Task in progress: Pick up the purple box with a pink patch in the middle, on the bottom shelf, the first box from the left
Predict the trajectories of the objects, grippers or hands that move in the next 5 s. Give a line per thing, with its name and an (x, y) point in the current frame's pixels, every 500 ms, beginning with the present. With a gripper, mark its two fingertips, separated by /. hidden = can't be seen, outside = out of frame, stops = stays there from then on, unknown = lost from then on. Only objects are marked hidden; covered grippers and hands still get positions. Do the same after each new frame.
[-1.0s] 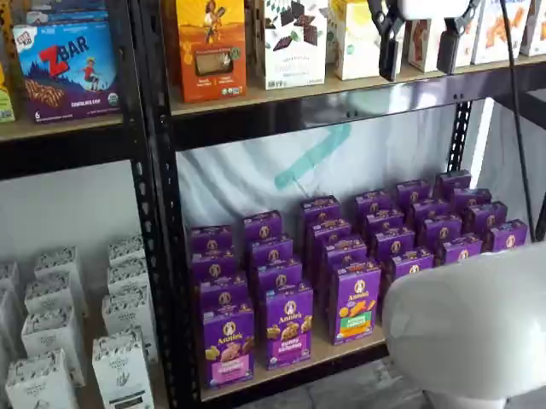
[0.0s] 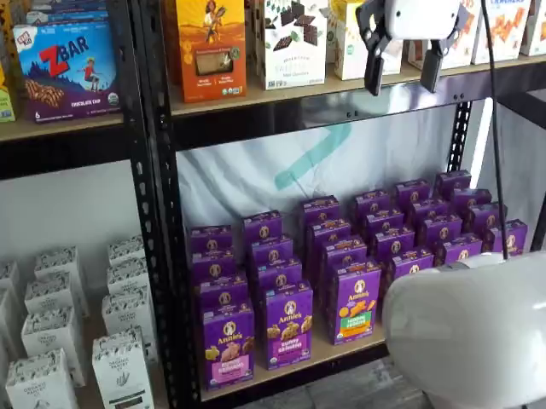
white gripper with black fingers: (374, 95)/(429, 92) (363, 137)/(417, 133) (353, 181)/(404, 177) (341, 218)/(389, 214) (328, 250)/(375, 245) (316, 278)/(360, 272) (304, 295)/(348, 285) (291, 305)/(334, 296) (276, 314)/(318, 308) (262, 319)/(304, 313) (252, 323)/(293, 316)

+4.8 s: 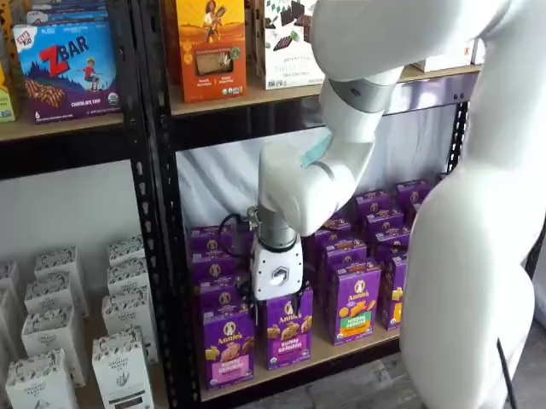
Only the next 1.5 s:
white gripper with black fingers: (254, 322)/(296, 316) (249, 323)/(289, 317) (243, 325)/(283, 317) (240, 325)/(279, 318)

